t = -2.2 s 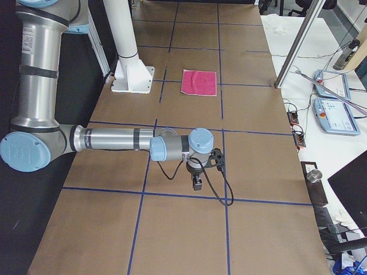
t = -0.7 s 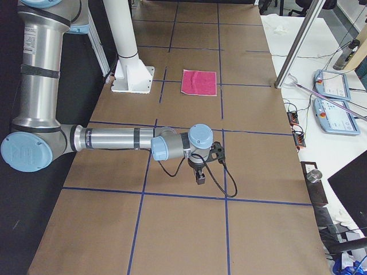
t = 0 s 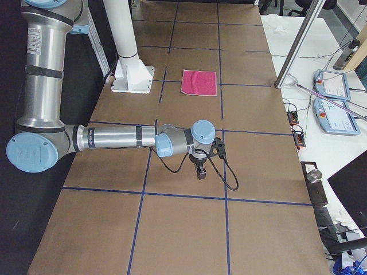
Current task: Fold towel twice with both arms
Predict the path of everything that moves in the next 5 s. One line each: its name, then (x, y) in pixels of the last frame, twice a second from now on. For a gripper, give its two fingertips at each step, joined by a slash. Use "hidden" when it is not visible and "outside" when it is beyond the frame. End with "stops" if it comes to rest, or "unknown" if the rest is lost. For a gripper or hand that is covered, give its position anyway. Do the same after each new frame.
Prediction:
robot's left gripper: outside/(198, 1) outside/(199, 1) outside/(199, 1) outside/(199, 2) outside/(199, 2) outside/(199, 2) outside/(199, 2) outside/(199, 3) (202, 12)/(202, 15) (201, 33)/(205, 36) (190, 51)/(195, 55)
robot's right gripper: (193, 157)/(199, 175) (196, 131)/(198, 147) (194, 104)/(194, 117) (187, 85)/(184, 97) (186, 83)/(182, 93) (186, 85)/(181, 94) (184, 89)/(181, 94) (182, 91)/(182, 91) (182, 90)/(182, 90) stops

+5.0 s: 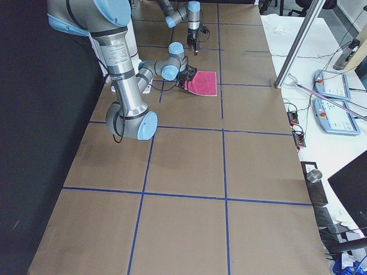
robot's left gripper: (190, 51)/(195, 55) (181, 61)/(186, 67) (180, 65)/(184, 70) (181, 67)/(185, 72) (182, 69)/(185, 73) (183, 71)/(184, 72) (183, 71)/(183, 71) (182, 68)/(182, 68) (192, 65)/(192, 65) (199, 68)/(199, 68) (202, 70)/(202, 70)
robot's right gripper: (183, 88)/(183, 88) (183, 88)/(182, 88) (182, 89)/(182, 89) (182, 89)/(182, 89) (182, 89)/(182, 89) (182, 89)/(182, 89) (181, 89)/(181, 89) (176, 85)/(176, 85) (186, 85)/(185, 85) (198, 88)/(198, 88) (202, 90)/(202, 91)

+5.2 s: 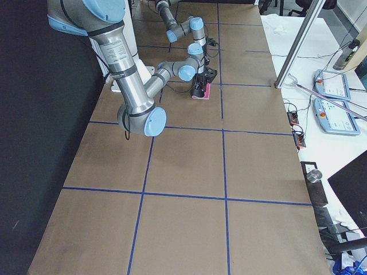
robot's left gripper: (204, 70)/(204, 71) (207, 67)/(212, 70) (202, 69)/(207, 71) (196, 70)/(202, 73) (194, 71)/(200, 74) (194, 73)/(199, 75) (196, 74)/(197, 74) (197, 68)/(197, 68) (195, 65)/(195, 65) (191, 75)/(192, 75) (195, 83)/(195, 83)
robot's right gripper: (203, 91)/(203, 92) (207, 88)/(204, 92) (207, 82)/(201, 91) (209, 82)/(202, 92) (209, 82)/(201, 92) (209, 82)/(201, 92) (208, 83)/(201, 93) (209, 82)/(201, 92) (210, 81)/(202, 91) (212, 83)/(204, 94) (212, 84)/(204, 94)

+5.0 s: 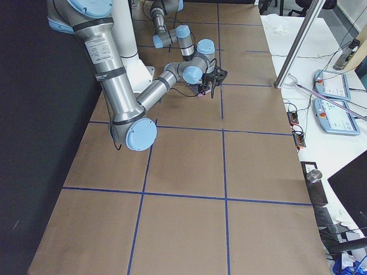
robot's left gripper: (195, 83)/(195, 83) (199, 83)/(199, 83) (200, 87)/(202, 88) (198, 82)/(204, 85) (201, 69)/(206, 72) (203, 47)/(205, 51) (204, 26)/(203, 31) (205, 8)/(202, 12) (199, 1)/(196, 3) outside/(196, 1) outside
robot's right gripper: (212, 84)/(204, 94) (212, 84)/(203, 94) (211, 85)/(203, 95) (210, 87)/(202, 98) (210, 96)/(203, 108) (207, 114)/(204, 128) (203, 137)/(203, 154) (198, 160)/(199, 179) (192, 170)/(195, 189) (188, 167)/(190, 186) (179, 168)/(182, 187)

